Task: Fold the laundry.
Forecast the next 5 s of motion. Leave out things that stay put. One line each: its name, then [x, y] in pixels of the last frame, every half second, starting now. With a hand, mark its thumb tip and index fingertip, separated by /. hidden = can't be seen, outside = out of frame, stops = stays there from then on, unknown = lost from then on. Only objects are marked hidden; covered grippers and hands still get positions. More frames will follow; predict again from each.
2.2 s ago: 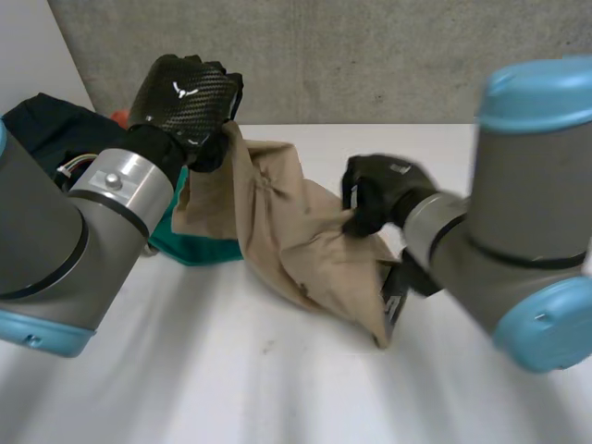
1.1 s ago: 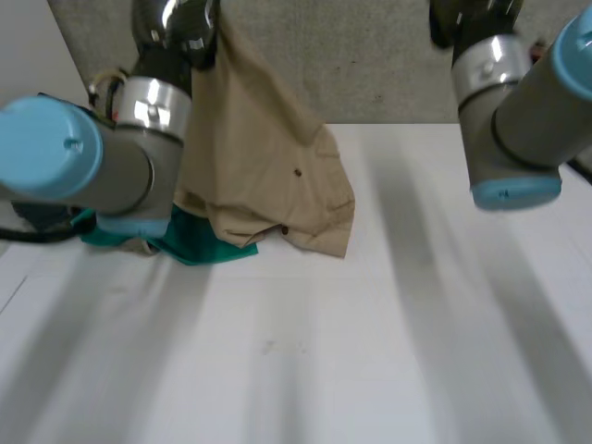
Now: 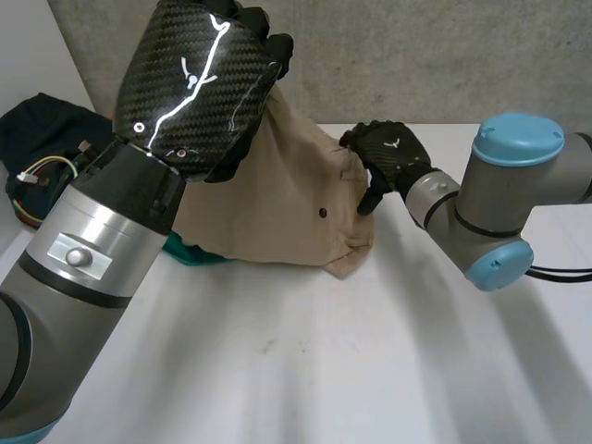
khaki shorts: [268, 190] [309, 216] [351, 243] [347, 86] [352, 168] [354, 236] [356, 282] [353, 302] stops
left robot hand: [262, 106]/[279, 74] [263, 157]/[278, 129] [263, 207]/[276, 183] outside [250, 224]/[259, 205] [246, 239]/[262, 207] [241, 257]/[266, 209] [272, 254]/[288, 226] [292, 244]/[306, 221] [291, 235]/[306, 215] [279, 239]/[292, 222]
right robot hand: [362, 212]/[342, 143] [404, 227]/[383, 178] [447, 241]/[423, 213] [461, 45]/[454, 31] [425, 202]/[413, 184] [436, 270]/[421, 250] [463, 296]/[445, 274] [466, 303]/[448, 280] [465, 312]/[445, 288] stops

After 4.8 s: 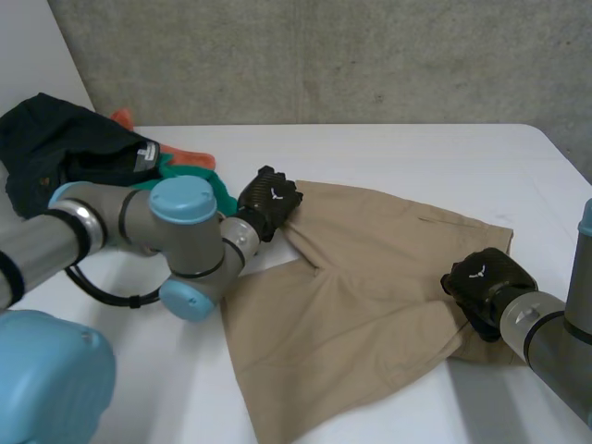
khaki shorts: [352, 302] [354, 299] [355, 296] [357, 294] [358, 294] [363, 280] [364, 240] [367, 226] [368, 228] [399, 243] [377, 250]
left robot hand: [283, 221]/[295, 205] [275, 295]/[293, 259] [270, 388]/[295, 321] [273, 434]/[299, 362] [291, 409]/[308, 371] [294, 309]/[308, 287] [288, 200]/[299, 182] [281, 153]/[304, 83] [277, 226]/[303, 137] [270, 243]/[296, 149] [263, 203]/[285, 107]
right robot hand: [465, 313]/[446, 290] [464, 302]/[446, 280] [463, 288]/[448, 268] [463, 282]/[451, 263] [468, 289]/[456, 270] [474, 278]/[460, 258] [456, 221]/[445, 202] [459, 181]/[448, 117] [473, 258]/[462, 212] [503, 218]/[492, 196] [414, 222]/[379, 168]

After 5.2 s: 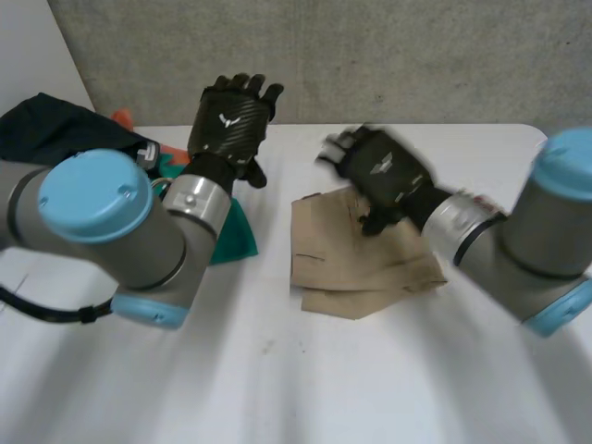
khaki shorts: [363, 252] [364, 252] [359, 252] [355, 252] [389, 228] [484, 188] [548, 186] [555, 192] stops
green towel: [171, 213] [171, 213] [171, 213] [171, 213] [171, 213] [171, 213] [171, 213] [171, 213] [173, 213] [187, 211] [242, 229]
dark navy shorts: [72, 159] [72, 159] [72, 159] [72, 159] [72, 159] [72, 159] [72, 159] [72, 159] [72, 159] [91, 155] [128, 159]
left robot hand: [261, 184]/[280, 87] [325, 262]/[343, 192] [320, 261]/[351, 181] [315, 260]/[360, 170] [312, 259]/[364, 161] [313, 256]/[365, 157] [315, 255]/[368, 155] [283, 217]/[324, 113] [200, 169]/[216, 97] [182, 175]/[192, 155] [237, 175]/[252, 124]
right robot hand: [365, 231]/[319, 159] [409, 253]/[385, 190] [400, 263]/[383, 211] [392, 274]/[382, 233] [421, 248]/[421, 217] [513, 198]/[522, 172] [572, 194]/[583, 171] outside outside [449, 241]/[411, 159] [470, 249]/[439, 165]

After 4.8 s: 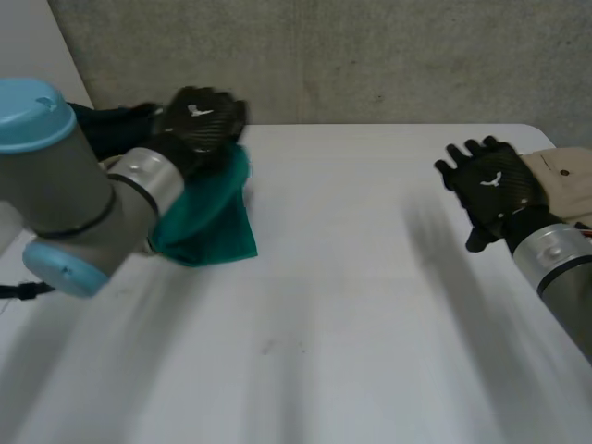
green towel: [204, 208] [301, 261] [298, 260] [288, 259] [247, 259] [211, 227] [250, 219] [224, 245] [234, 243] [243, 241] [254, 233]
dark navy shorts: [120, 148] [141, 176] stops
left robot hand: [229, 153]/[240, 130] [248, 208]/[270, 115] [236, 264]/[254, 192] [225, 290]/[238, 240] [216, 203]/[227, 168] [205, 116]/[216, 94] [196, 63]/[210, 39] [205, 79]/[217, 56] [209, 90]/[222, 67] [214, 102]/[227, 79] [216, 111]/[228, 87]
right robot hand: [471, 248]/[438, 164] [469, 252]/[442, 166] [422, 282]/[397, 225] [384, 314]/[357, 273] [384, 353]/[337, 285] [417, 330]/[357, 248] [378, 220]/[350, 158] [352, 192]/[344, 175] [338, 204]/[326, 174] [323, 215]/[308, 173] [329, 220]/[313, 179]

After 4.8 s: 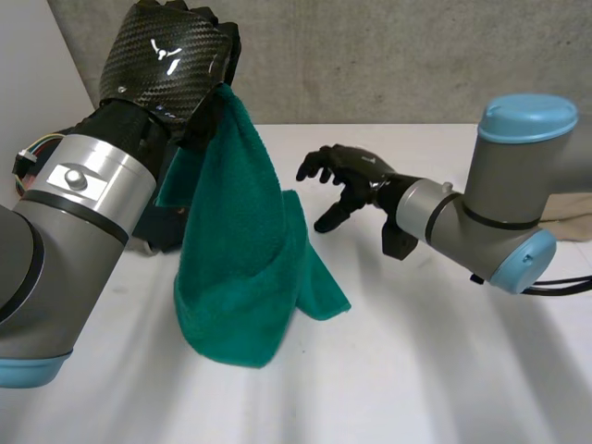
green towel: [247, 241] [264, 222] [344, 248] [357, 263] [370, 277] [375, 283] [377, 285] [372, 250] [348, 191] [336, 193] [347, 250]
left robot hand: [216, 106]/[228, 83] [215, 117]/[227, 93] [227, 165]/[236, 141] [238, 200]/[249, 176] [250, 236]/[263, 211] [258, 240]/[271, 216] [256, 233]/[270, 208] [249, 189]/[260, 165] [234, 166]/[244, 142] [218, 213]/[234, 182] [200, 296]/[230, 242]
right robot hand: [317, 228]/[299, 179] [348, 208]/[335, 179] [433, 192]/[416, 173] [446, 285]/[413, 248] [460, 377]/[409, 324] [454, 307]/[413, 256] [451, 268]/[429, 234] [466, 217]/[454, 196] [469, 184]/[455, 162] [468, 218]/[454, 194] [486, 276]/[470, 252]

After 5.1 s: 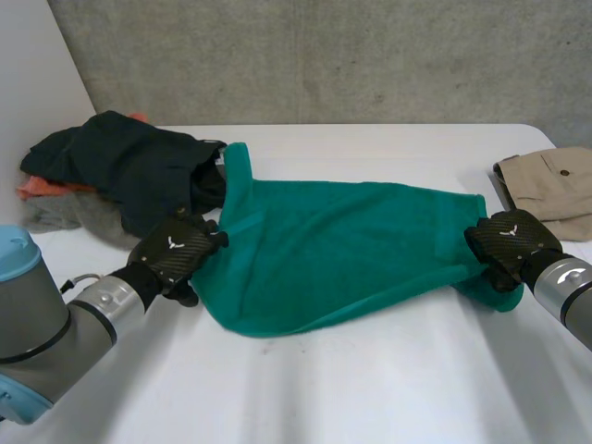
green towel: [347, 250] [347, 250] [351, 250] [354, 250] [340, 310] [361, 268] [341, 120] [345, 270] [362, 283] [357, 257] [347, 234]
left robot hand: [194, 302]/[226, 242] [190, 297]/[227, 246] [206, 281]/[236, 245] [222, 265]/[245, 243] [157, 373]/[168, 352] [194, 213]/[204, 191] [173, 116]/[180, 92] [171, 324]/[182, 302] [193, 267]/[206, 246] [198, 255]/[209, 233] [196, 275]/[206, 252]
right robot hand: [488, 276]/[473, 253] [487, 280]/[471, 256] [486, 286]/[470, 263] [485, 292]/[470, 269] [520, 350]/[490, 324] [513, 215]/[496, 191] [516, 114]/[500, 90] [540, 306]/[514, 282] [524, 263]/[503, 240] [522, 249]/[502, 227] [527, 263]/[506, 241]

